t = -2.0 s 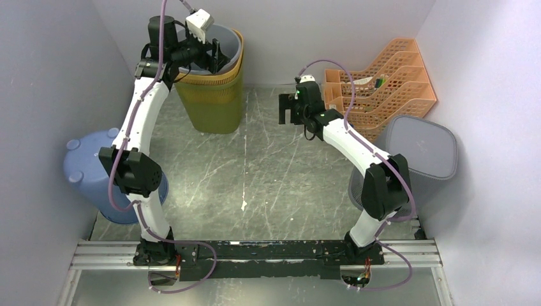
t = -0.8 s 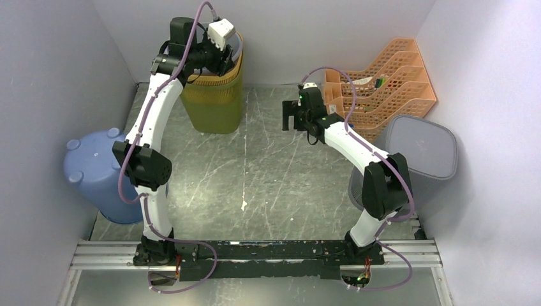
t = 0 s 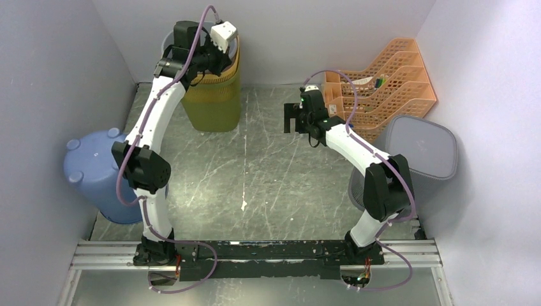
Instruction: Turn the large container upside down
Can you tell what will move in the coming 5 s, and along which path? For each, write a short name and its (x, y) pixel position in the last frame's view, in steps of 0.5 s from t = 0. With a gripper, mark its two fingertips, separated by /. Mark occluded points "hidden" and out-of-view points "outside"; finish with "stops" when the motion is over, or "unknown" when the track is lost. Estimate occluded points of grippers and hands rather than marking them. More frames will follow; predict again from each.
light grey round bin: (206, 70) (175, 48) (157, 11) (181, 37) (225, 98) (250, 155) (278, 184) (286, 185) (277, 168) (271, 180) (256, 189)
yellow slotted basket: (207, 76) (190, 69) stops
olive green slotted basket: (208, 85) (194, 80) stops
robot's left gripper: (229, 61)/(230, 61) (200, 33)/(201, 33) outside (157, 13)/(158, 14) (197, 88)/(198, 89) (228, 133)/(228, 133) (259, 154)/(259, 154) (268, 153)/(268, 153) (242, 141)/(242, 141) (242, 159)/(242, 157) (240, 159)/(243, 155)
robot's right gripper: (286, 125)/(310, 124) (287, 126)/(311, 125) (286, 126)/(310, 126) (302, 104)/(327, 106) (326, 75)/(352, 80) (333, 67)/(359, 73) (333, 70)/(359, 75) (333, 75)/(358, 80) (332, 80)/(357, 86) stops

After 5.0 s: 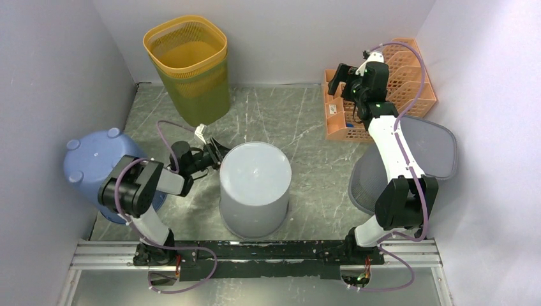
light grey round bin: (255, 189) (254, 192) (256, 191) (256, 191) (256, 191) (267, 183) (301, 165) (305, 162) stops
robot's left gripper: (239, 158)/(242, 154) (217, 140)/(228, 137) (194, 161)/(210, 157) (198, 193)/(212, 191) (209, 209)/(220, 209) (223, 190)/(234, 189) (254, 162)/(268, 160) (261, 126)/(276, 125) (241, 112)/(259, 114) (238, 116)/(256, 118) (229, 119)/(248, 122)
robot's right gripper: (330, 84)/(354, 89) (329, 85)/(352, 90) (326, 91)/(349, 96) (325, 94)/(348, 99) (325, 93)/(348, 98) (324, 94)/(346, 99) (323, 80)/(346, 85) (313, 80)/(339, 80) (286, 131)/(309, 119) (302, 165)/(327, 157) (291, 146)/(317, 140)

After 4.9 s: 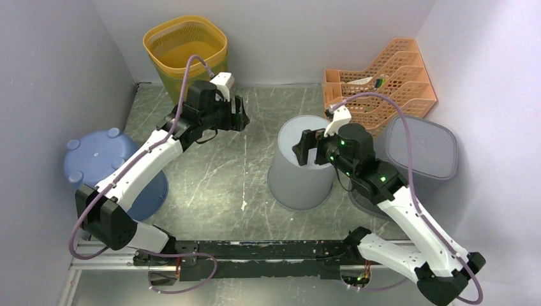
light grey round bin: (305, 162) (305, 162) (305, 162) (305, 162) (305, 162) (305, 162) (305, 162) (305, 162) (307, 157) (306, 135) (299, 110)
robot's left gripper: (230, 117)/(249, 120) (221, 123)/(241, 127) (215, 126)/(235, 130) (212, 129)/(232, 132) (210, 131)/(230, 135) (209, 133)/(230, 137) (209, 133)/(232, 136) (211, 134)/(234, 138) (211, 140)/(234, 144) stops
robot's right gripper: (293, 149)/(319, 142) (276, 130)/(304, 129) (272, 118)/(299, 120) (269, 116)/(297, 115) (272, 121)/(300, 118) (260, 149)/(283, 134) (257, 194)/(275, 174) (293, 207)/(321, 200) (301, 190)/(329, 191) (292, 165)/(317, 168) (278, 143)/(302, 144)

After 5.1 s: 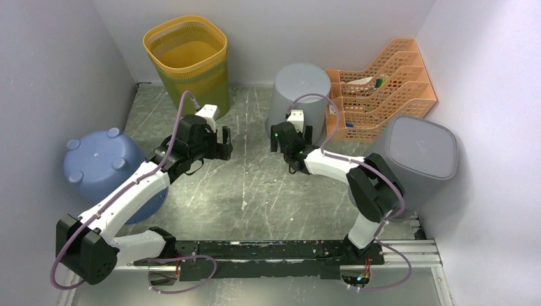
light grey round bin: (298, 107) (297, 84) (297, 78) stops
robot's left gripper: (208, 143)/(231, 147) (209, 144)/(232, 148) (210, 144)/(233, 149) (218, 110)/(241, 118) (212, 42)/(235, 57) (197, 55)/(216, 67) (193, 65)/(205, 73) (195, 64)/(203, 68) (162, 17)/(162, 17) (196, 55)/(205, 63) (197, 61)/(203, 66)
robot's right gripper: (278, 141)/(302, 141) (278, 115)/(300, 115) (281, 111)/(302, 110) (282, 107)/(306, 106) (276, 122)/(300, 119) (284, 129)/(310, 126) (289, 143)/(315, 140) (290, 147)/(316, 144) (288, 150)/(313, 147) stops

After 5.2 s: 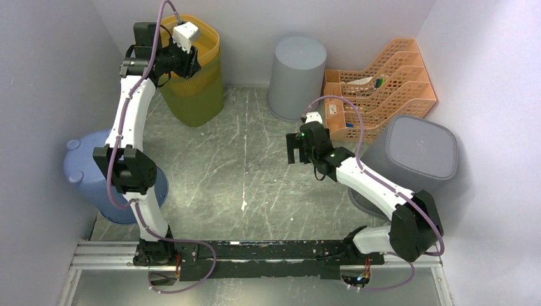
yellow slotted basket: (183, 66) (183, 66) (183, 66) (183, 66) (183, 66) (179, 66) (173, 68) (174, 69) (164, 54) (139, 30) (128, 26)
olive green slotted basket: (187, 78) (187, 78) (187, 78) (187, 78) (187, 78) (183, 78) (179, 81) (183, 87) (186, 89) (193, 88) (196, 87)
robot's left gripper: (194, 62)/(202, 68) (192, 66)/(200, 71) (188, 50)/(188, 50) (181, 39)/(198, 51) (186, 59)/(200, 72) (188, 67)/(189, 68) (184, 63)/(184, 63) (182, 54)/(182, 54) (183, 52)/(183, 52) (146, 7)/(146, 7) (135, 5)/(135, 5)
robot's right gripper: (291, 153)/(316, 150) (291, 154)/(316, 150) (291, 156)/(316, 152) (291, 157)/(315, 153) (292, 157)/(317, 153) (291, 159)/(316, 155) (290, 159)/(314, 154) (286, 159)/(310, 154) (286, 159)/(310, 155) (287, 157)/(311, 153) (291, 121)/(317, 119)

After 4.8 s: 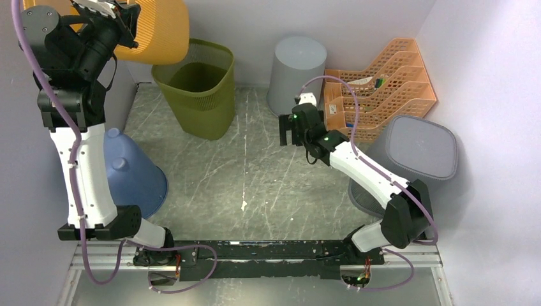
yellow slotted basket: (116, 21) (150, 35) (235, 101) (247, 134) (281, 169) (299, 165) (295, 169) (270, 152) (270, 147) (289, 147) (291, 145)
robot's left gripper: (137, 3)/(137, 3) (134, 39)/(135, 39) (188, 97)/(188, 97) (206, 121)/(206, 121) (260, 144)/(260, 144) (272, 144)/(272, 144) (260, 152)/(260, 152) (232, 147)/(232, 146) (234, 136)/(234, 136) (259, 129)/(259, 129) (239, 131)/(239, 131)
robot's right gripper: (284, 135)/(310, 132) (315, 88)/(343, 92) (331, 58)/(360, 65) (332, 46)/(360, 53) (331, 47)/(359, 54) (330, 56)/(357, 62) (328, 65)/(354, 71) (326, 70)/(352, 76) (327, 76)/(352, 82) (331, 75)/(356, 81) (332, 79)/(356, 85)

